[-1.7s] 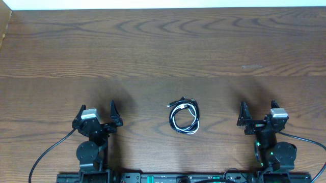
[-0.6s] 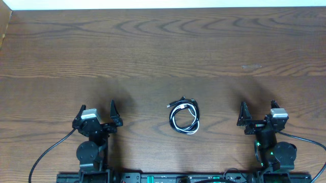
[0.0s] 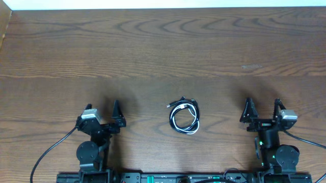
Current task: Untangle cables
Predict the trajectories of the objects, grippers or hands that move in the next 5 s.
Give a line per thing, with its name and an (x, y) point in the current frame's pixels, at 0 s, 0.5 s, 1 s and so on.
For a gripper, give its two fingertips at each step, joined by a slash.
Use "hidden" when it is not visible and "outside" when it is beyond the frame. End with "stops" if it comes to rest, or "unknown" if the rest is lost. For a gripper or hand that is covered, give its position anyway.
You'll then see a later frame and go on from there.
white cable: (185, 118) (185, 118) (185, 118) (185, 118) (185, 118) (185, 118) (185, 118) (186, 116) (185, 105) (179, 80) (176, 68)
black cable with thick plug: (184, 115) (184, 115) (184, 115) (184, 115) (184, 115) (184, 115) (184, 115) (184, 113) (184, 101) (179, 74) (177, 61)
black cable with slim plugs: (184, 114) (184, 114) (184, 114) (184, 114) (184, 114) (184, 114) (184, 114) (185, 112) (186, 101) (182, 76) (180, 64)
robot's left gripper: (90, 105)/(116, 101) (100, 100)/(122, 96) (115, 111)/(135, 104) (115, 115)/(137, 110) (118, 114)/(140, 111) (116, 111)/(136, 108) (115, 110)/(135, 106) (115, 111)/(135, 106) (139, 105)/(146, 106) (147, 98)/(158, 102) (165, 85)/(179, 93)
robot's right gripper: (248, 98)/(274, 100) (240, 92)/(265, 89) (206, 96)/(224, 98) (185, 111)/(206, 104) (188, 119)/(207, 115) (187, 116)/(205, 116) (191, 112)/(199, 112) (195, 112)/(195, 112) (186, 72)/(186, 72) (183, 62)/(183, 62) (185, 47)/(185, 47)

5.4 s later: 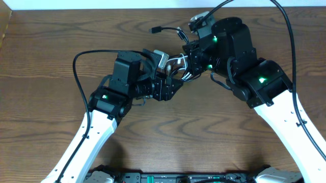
white cable: (178, 68) (179, 70) (180, 77) (172, 62) (141, 49) (124, 48) (121, 48) (126, 46) (162, 63) (195, 92) (195, 92)
black cable with thick plug: (179, 61) (179, 63) (178, 72) (172, 62) (141, 49) (126, 48) (124, 48) (129, 49) (165, 68) (201, 96) (201, 96)
black cable with slim plugs: (182, 64) (182, 65) (181, 74) (174, 62) (141, 49) (126, 47) (124, 47) (129, 47) (164, 64) (200, 89) (200, 89)
robot's left gripper: (168, 75)/(183, 82) (182, 77)/(194, 85) (189, 85)/(190, 86) (182, 64)/(183, 65) (148, 46)/(149, 45) (129, 42)/(130, 41) (128, 42)/(129, 41) (124, 45)/(132, 38) (111, 65)/(128, 52) (110, 88)/(131, 75) (126, 95)/(150, 90)
robot's right gripper: (184, 48)/(184, 48) (183, 49)/(183, 49) (188, 54)/(217, 45) (205, 66)/(236, 60) (174, 69)/(197, 56) (160, 77)/(169, 51) (135, 80)/(137, 52) (137, 66)/(137, 66) (172, 54)/(172, 54) (187, 69)/(192, 66) (201, 81)/(210, 81)

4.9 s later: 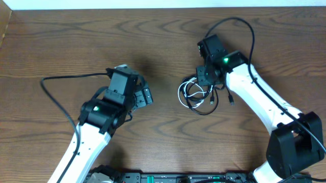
white cable: (195, 92) (195, 92) (196, 92) (192, 79) (183, 73) (184, 81) (184, 85) (184, 87) (183, 87) (181, 87) (183, 84)
black cable with thick plug: (201, 96) (201, 96) (201, 93) (195, 81) (185, 75) (186, 85) (191, 97) (193, 102) stops
black cable with slim plugs: (200, 89) (200, 89) (198, 85) (191, 66) (185, 55) (190, 66) (193, 81) (194, 87) (193, 87) (192, 85) (192, 84)
robot's left gripper: (123, 95)/(147, 89) (130, 94)/(154, 91) (131, 94)/(154, 91) (133, 93)/(157, 91) (154, 88)/(174, 97) stops
robot's right gripper: (201, 78)/(210, 77) (204, 91)/(211, 92) (205, 91)/(205, 91) (199, 33)/(199, 33) outside (213, 34)/(225, 29) (196, 70)/(220, 67) (189, 97)/(200, 99) (190, 94)/(202, 101) (199, 89)/(199, 89) (185, 63)/(185, 63)

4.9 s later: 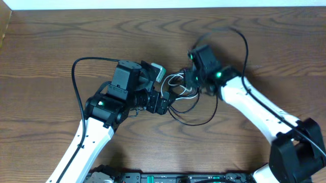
white cable: (180, 86) (198, 72) (216, 58) (234, 44) (264, 52) hidden (281, 59) (315, 61) hidden (324, 78) (323, 80)
black cable with slim plugs: (191, 84) (195, 83) (200, 82) (204, 81) (205, 81) stops
robot's left gripper: (155, 88)/(175, 98) (153, 88)/(173, 97) (157, 97)/(175, 105) (161, 90)/(180, 98) (161, 90)/(180, 98) (161, 90)/(180, 99) (159, 94)/(178, 102) (159, 96)/(178, 104) stops
robot's right gripper: (188, 75)/(188, 75) (190, 22)/(190, 22) outside outside outside outside outside outside outside outside outside

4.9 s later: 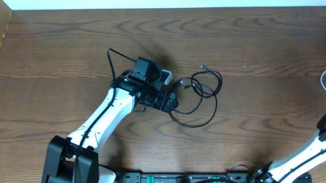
black cable with thick plug: (192, 102) (192, 102) (192, 102) (192, 102) (191, 100) (191, 99) (192, 98) (192, 98) (193, 98) (194, 94) (195, 91)
black cable with slim plugs: (207, 83) (207, 83) (207, 83) (207, 83) (205, 85) (205, 85) (205, 85) (205, 85) (203, 86) (202, 54) (207, 53)
robot's left gripper: (158, 97)/(177, 105) (159, 97)/(177, 104) (145, 84)/(164, 80) (137, 93)/(157, 89) (137, 94)/(157, 90) (137, 94)/(157, 91) (137, 94)/(157, 91) (137, 94)/(157, 91) (137, 94)/(157, 91) (137, 95)/(157, 92) (147, 96)/(166, 95)
robot's right gripper: outside (315, 46)/outside (227, 60)/(251, 66) (204, 86)/(219, 91) (201, 93)/(204, 94) (206, 90)/(206, 90) (217, 90)/(225, 90) (209, 96)/(216, 99) (213, 94)/(213, 94) (211, 27)/(211, 27) outside

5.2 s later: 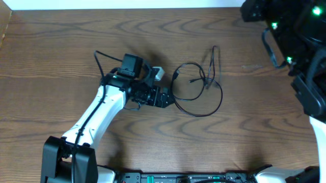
black cable with thick plug: (196, 91) (196, 91) (196, 91) (196, 91) (197, 92) (203, 95) (204, 97) (202, 98) stops
black cable with slim plugs: (211, 67) (229, 84) (229, 84) (229, 85) (228, 86) (223, 88) (220, 87) (216, 82) (212, 77) stops
robot's left gripper: (156, 97)/(173, 100) (160, 97)/(177, 102) (154, 96)/(172, 100) (151, 95)/(170, 100) (151, 93)/(168, 101) (150, 93)/(168, 102) (150, 95)/(167, 103) (150, 96)/(167, 104) (150, 97)/(167, 105) (149, 98)/(168, 101) (149, 98)/(168, 101)
robot's right gripper: outside (257, 14)/(264, 14) (227, 64)/(244, 71) (228, 88)/(243, 98) (219, 97)/(230, 107) (227, 101)/(230, 104) (231, 101)/(231, 101) (238, 21)/(238, 21) (275, 12)/(275, 12) (229, 62)/(229, 62) (219, 75)/(225, 69)

